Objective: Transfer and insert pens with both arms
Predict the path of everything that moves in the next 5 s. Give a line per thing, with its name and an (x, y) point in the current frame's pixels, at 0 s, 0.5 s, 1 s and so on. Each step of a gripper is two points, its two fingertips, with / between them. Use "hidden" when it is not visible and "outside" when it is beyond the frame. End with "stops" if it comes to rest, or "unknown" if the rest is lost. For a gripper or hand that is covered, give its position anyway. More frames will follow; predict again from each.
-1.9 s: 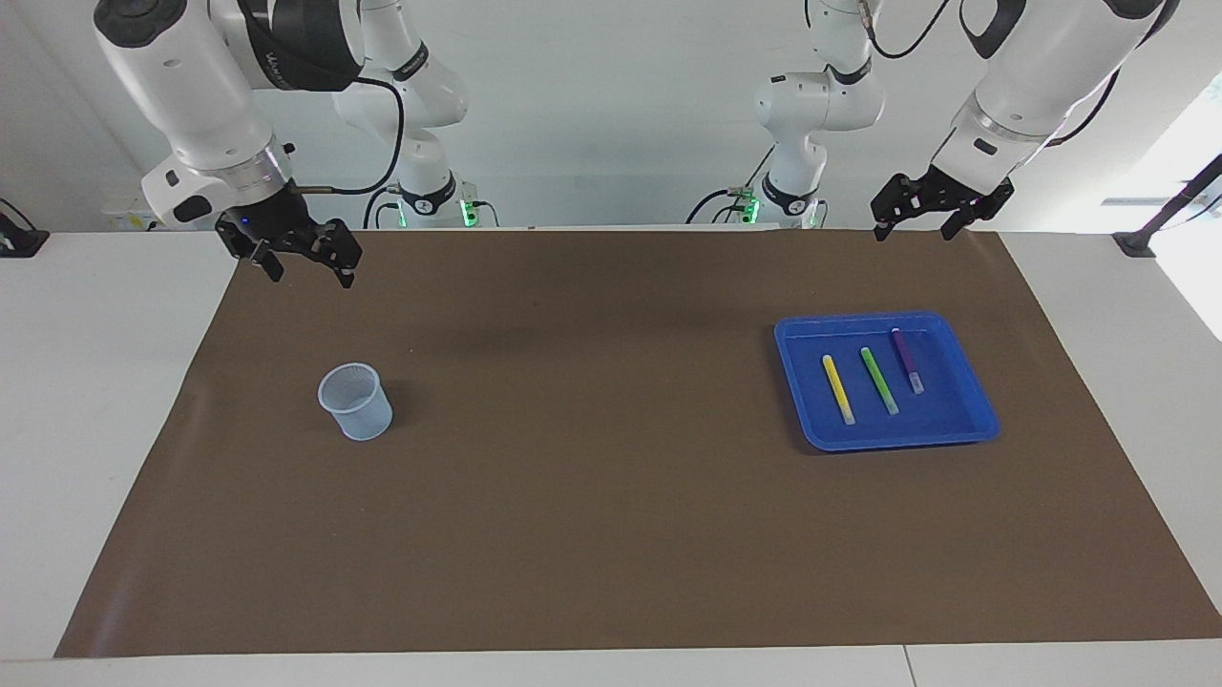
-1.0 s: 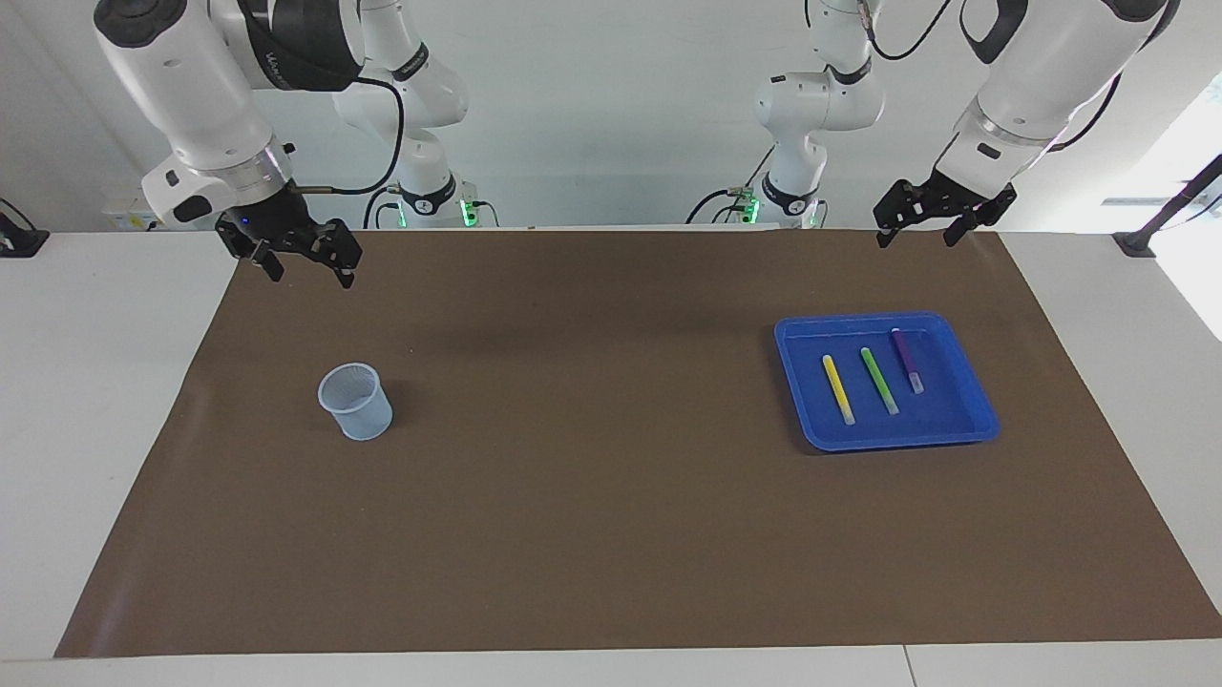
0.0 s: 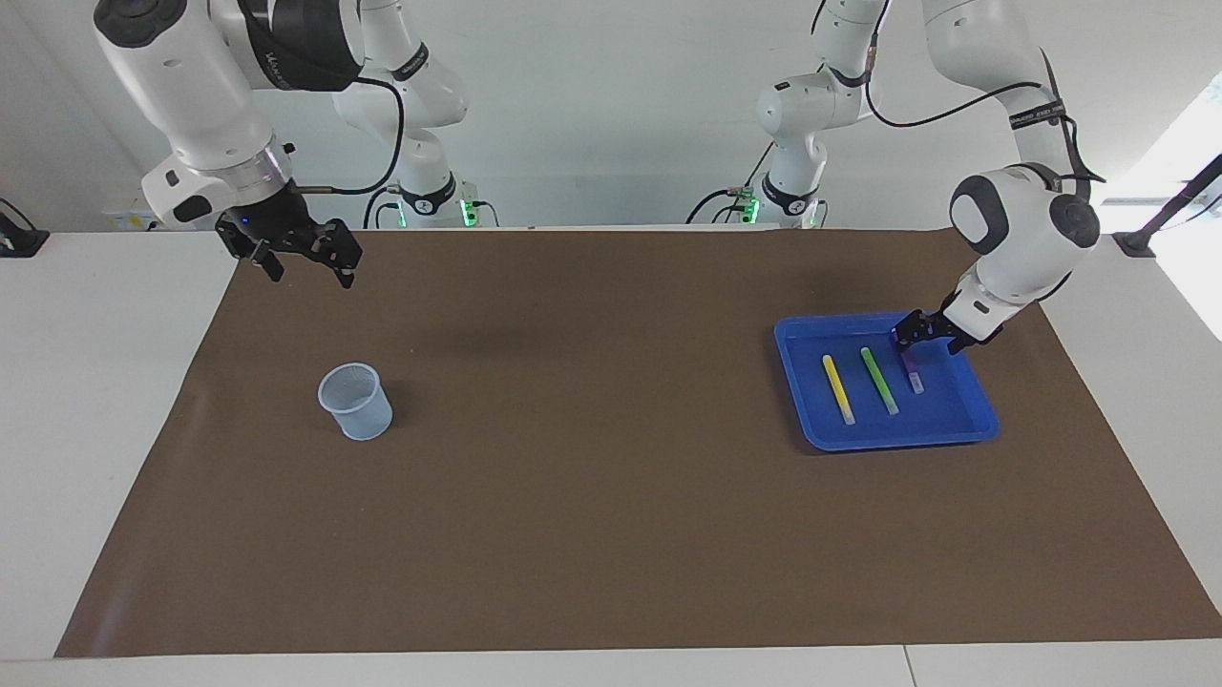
purple pen: (907, 361) (907, 361) (907, 361) (906, 361) (911, 362) (921, 354) (881, 320) (787, 276) (710, 257) (656, 267) (644, 265)
robot's left gripper: (904, 349)/(952, 351) (896, 360)/(940, 363) (894, 366)/(932, 368) (906, 370)/(924, 371) (911, 372)/(919, 372) (925, 367)/(933, 368) (888, 332)/(896, 330) (790, 294)/(794, 287) (711, 271)/(712, 263) (662, 281)/(661, 273) (649, 280)/(647, 271)
robot's right gripper: (280, 276)/(346, 282) (280, 276)/(346, 282) (276, 276)/(341, 283) (272, 275)/(338, 283) (277, 276)/(342, 283) (326, 275)/(392, 278) (402, 265)/(458, 273) (464, 266)/(518, 268) (536, 253)/(596, 244) (574, 244)/(636, 228) (597, 238)/(658, 218)

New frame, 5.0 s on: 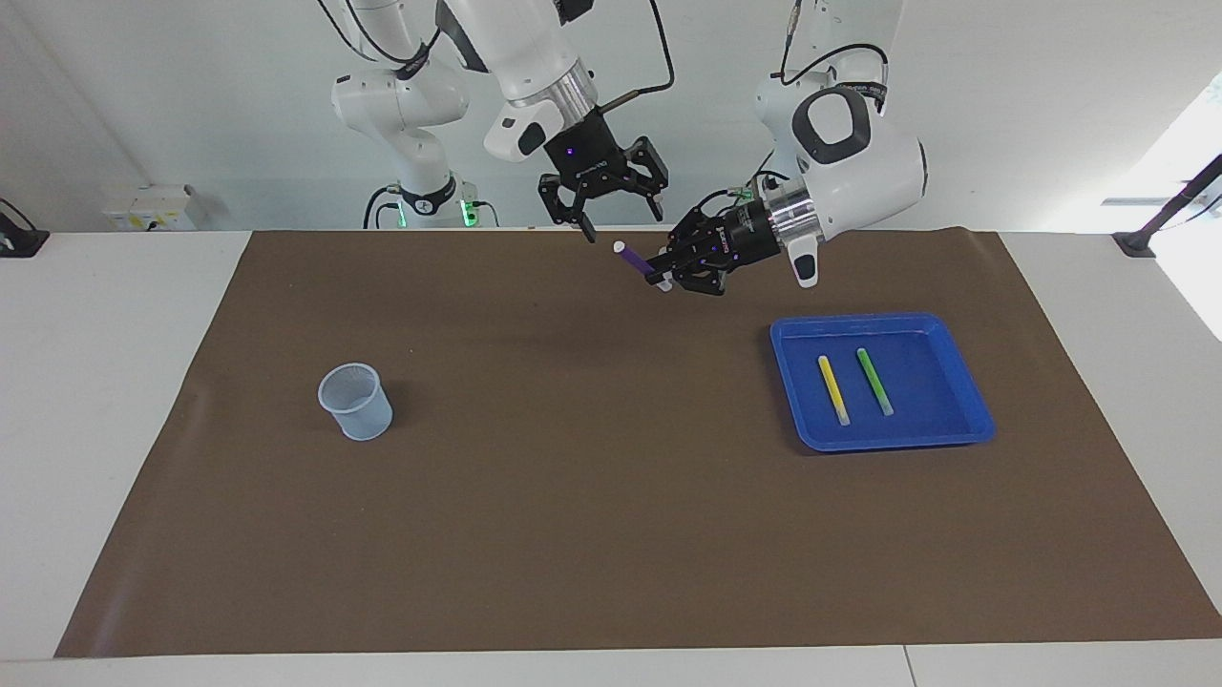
purple pen: (644, 265) (644, 265) (644, 265) (644, 265) (611, 284) (501, 319) (365, 349) (324, 369) (351, 385) (367, 393) (380, 396)
robot's left gripper: (649, 280)/(647, 271) (649, 279)/(647, 270) (649, 279)/(647, 270) (652, 280)/(649, 271) (662, 293)/(652, 260) (686, 308)/(671, 259) (739, 332)/(724, 287) (794, 335)/(798, 299) (847, 337)/(880, 318) (871, 367)/(922, 366) (859, 387)/(909, 390)
robot's right gripper: (597, 238)/(658, 218) (599, 250)/(660, 229) (610, 259)/(654, 245) (627, 260)/(638, 256) (610, 270)/(622, 266) (489, 318)/(501, 315) (357, 345)/(370, 341) (311, 364)/(324, 360) (336, 379)/(348, 376) (359, 386)/(370, 382) (375, 391)/(386, 387)

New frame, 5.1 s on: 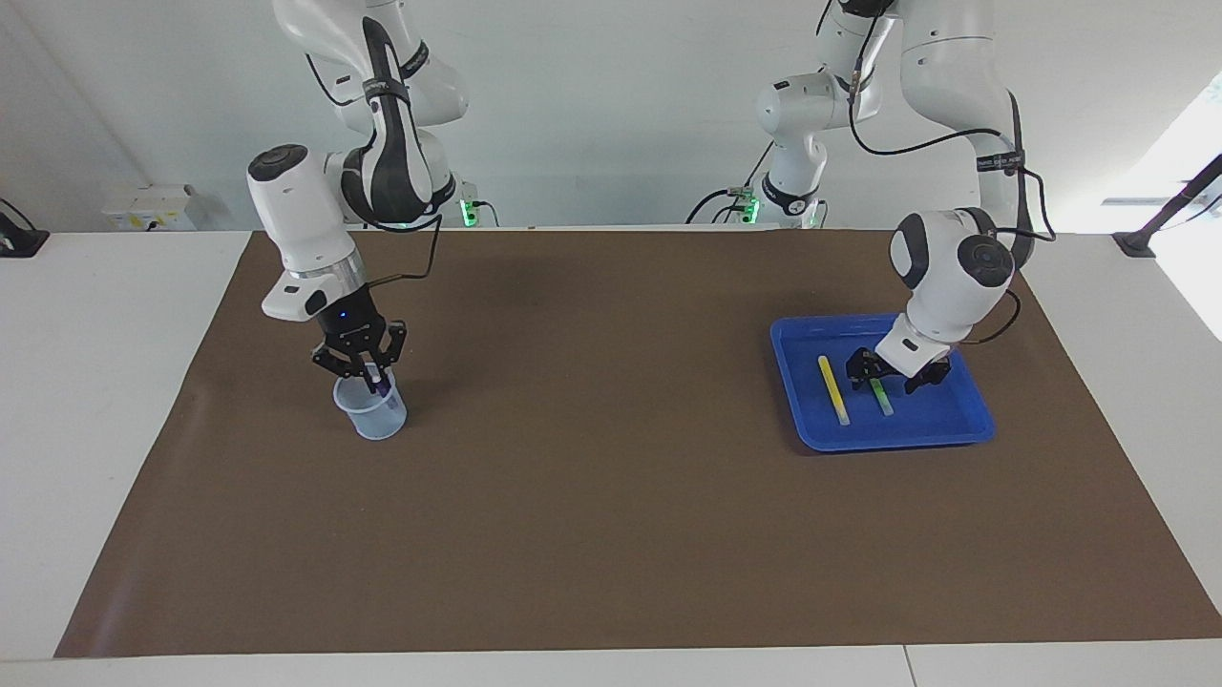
green pen: (874, 382) (876, 382) (882, 382) (884, 376) (883, 345) (812, 318) (752, 296) (710, 284) (668, 271) (643, 265) (645, 267)
robot's left gripper: (859, 388)/(908, 391) (862, 390)/(899, 392) (880, 391)/(890, 392) (883, 389)/(892, 389) (883, 356)/(891, 355) (816, 330)/(820, 324) (739, 298)/(741, 289) (673, 275)/(673, 266) (646, 274)/(645, 265) stops
robot's right gripper: (376, 391)/(387, 387) (367, 393)/(397, 383) (358, 387)/(417, 366) (324, 343)/(388, 333) (277, 297)/(343, 297) (269, 295)/(335, 297) (354, 293)/(417, 294) (488, 279)/(544, 268) (547, 264)/(606, 247) (574, 260)/(634, 239) (582, 259)/(641, 238)

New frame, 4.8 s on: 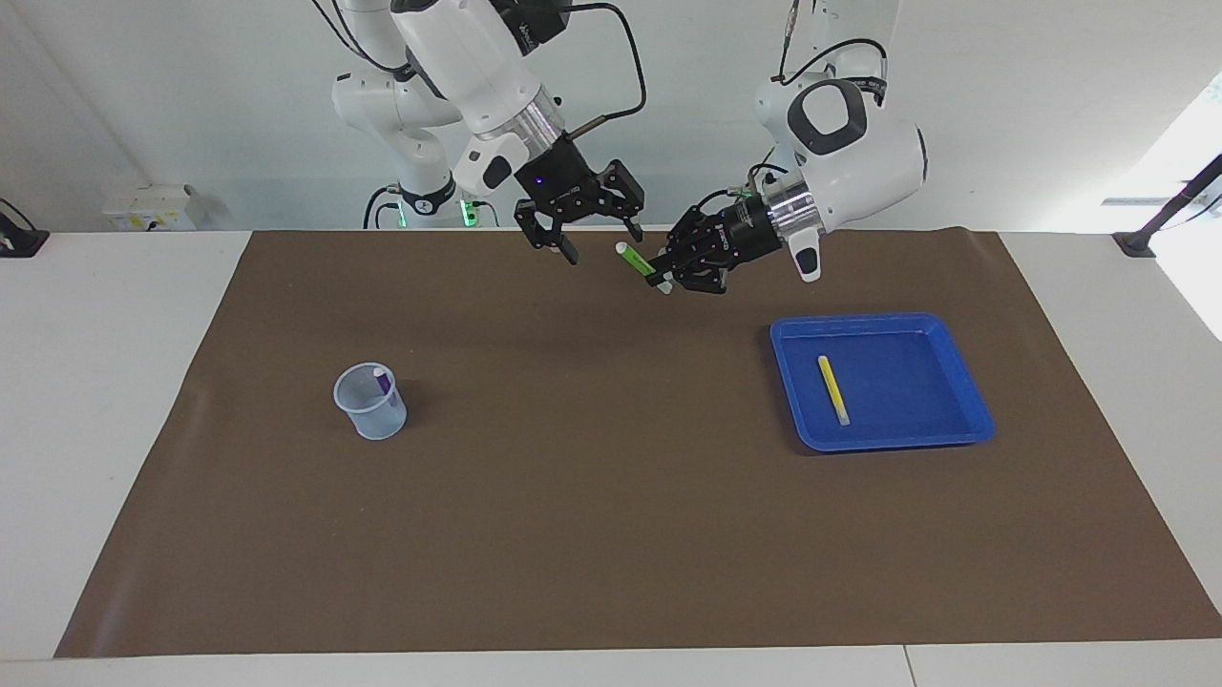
green pen: (645, 267) (643, 267) (642, 268) (637, 272) (589, 301) (438, 340) (336, 359) (349, 368) (360, 377) (361, 382) (369, 384)
robot's left gripper: (650, 281)/(647, 273) (649, 281)/(646, 272) (648, 281)/(645, 273) (648, 284)/(645, 274) (672, 303)/(654, 255) (716, 327)/(706, 285) (779, 355)/(785, 321) (812, 381)/(849, 366) (822, 389)/(866, 387) (813, 393)/(852, 394) (831, 397)/(840, 397)
robot's right gripper: (578, 260)/(638, 239) (587, 260)/(644, 240) (615, 260)/(635, 253) (621, 259)/(632, 255) (572, 294)/(584, 291) (424, 333)/(437, 329) (313, 348)/(326, 344) (340, 357)/(352, 354) (342, 365)/(353, 362) (347, 371)/(357, 367) (354, 372)/(365, 368)

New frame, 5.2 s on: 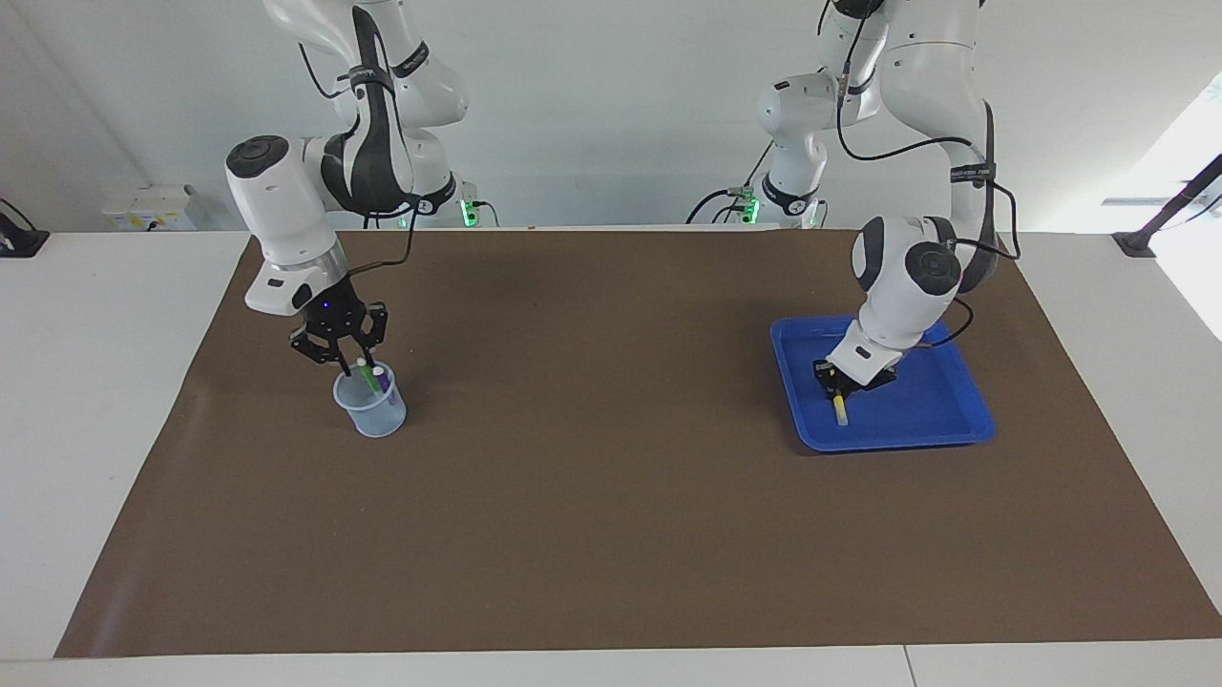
purple pen: (386, 395) (382, 399) (359, 393) stops
yellow pen: (838, 391) (849, 375) (831, 346) (782, 322) (711, 302) (656, 288) (634, 284) (631, 284) (628, 284) (622, 289) (569, 318)
robot's left gripper: (833, 397)/(842, 397) (846, 383)/(855, 383) (828, 353)/(835, 350) (786, 332)/(787, 325) (712, 312)/(712, 303) (654, 299)/(654, 290) (631, 292)/(630, 283) (631, 296)/(630, 287) (631, 298)/(630, 289) (630, 299)/(628, 290) (646, 310)/(636, 263)
robot's right gripper: (351, 373)/(369, 367) (319, 376)/(379, 356) (306, 352)/(370, 335) (306, 301)/(373, 295) (445, 284)/(505, 273) (549, 262)/(606, 245) (577, 271)/(635, 253) (580, 273)/(636, 256) (605, 273)/(622, 268) (607, 273)/(618, 270) (564, 300)/(576, 298)

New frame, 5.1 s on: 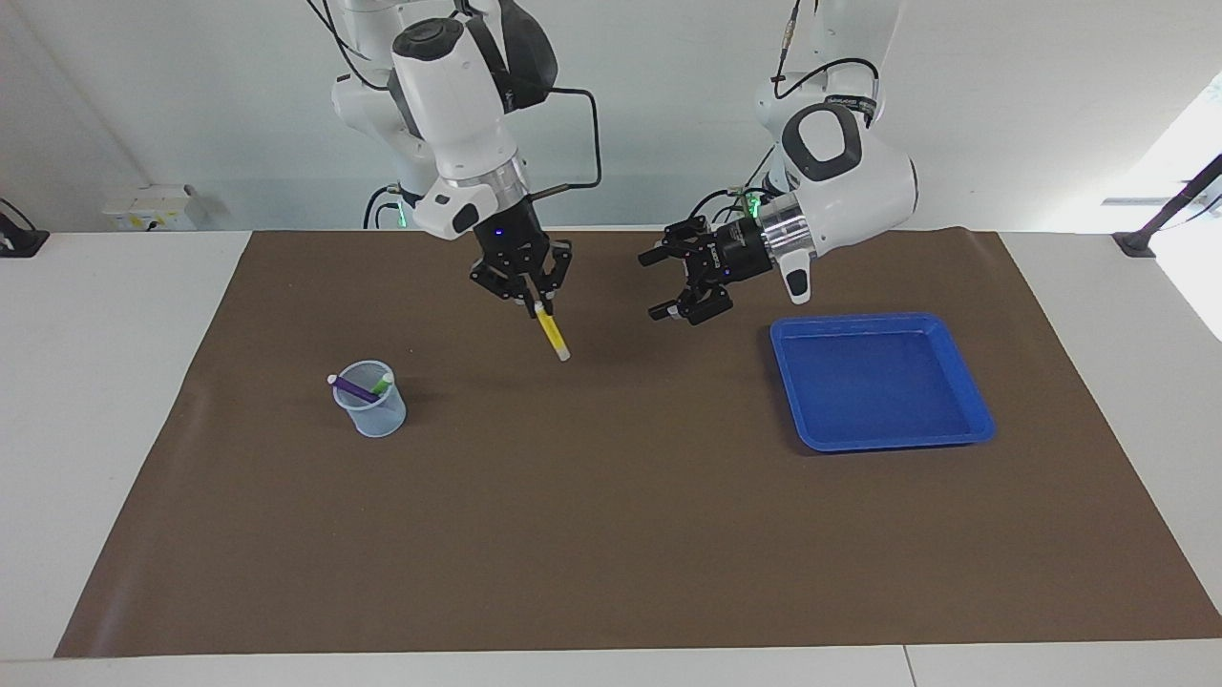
yellow pen: (550, 328) (409, 355) (361, 355) (361, 370) (369, 395) stops
robot's left gripper: (653, 314)/(642, 265) (710, 338)/(707, 296) (783, 323)/(819, 296) (863, 273)/(921, 264) (877, 256)/(940, 256) (880, 262)/(944, 262) stops
robot's right gripper: (538, 314)/(549, 311) (398, 345)/(410, 343) (347, 342)/(360, 339) (342, 350)/(354, 348) (324, 357)/(372, 348) (288, 339)/(358, 329) (275, 302)/(345, 300) (281, 298)/(347, 300) stops

